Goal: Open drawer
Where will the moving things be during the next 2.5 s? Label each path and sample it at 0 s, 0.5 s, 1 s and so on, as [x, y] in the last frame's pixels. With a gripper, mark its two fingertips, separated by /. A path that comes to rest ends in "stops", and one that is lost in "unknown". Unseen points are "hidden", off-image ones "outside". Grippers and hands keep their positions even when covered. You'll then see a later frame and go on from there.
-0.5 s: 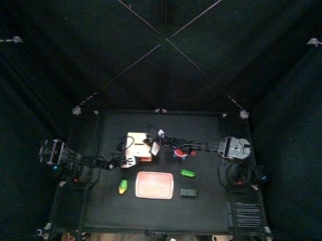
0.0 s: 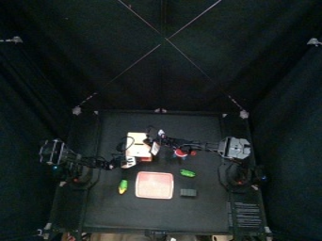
wooden drawer with red front: [139, 152] [139, 157] [138, 161] [138, 164] stops
robot's left gripper: [138, 160]/[143, 160] [138, 166]/[142, 166] [137, 171]/[142, 171] [136, 174]/[141, 175] [135, 178]/[140, 178] [135, 179]/[140, 179]

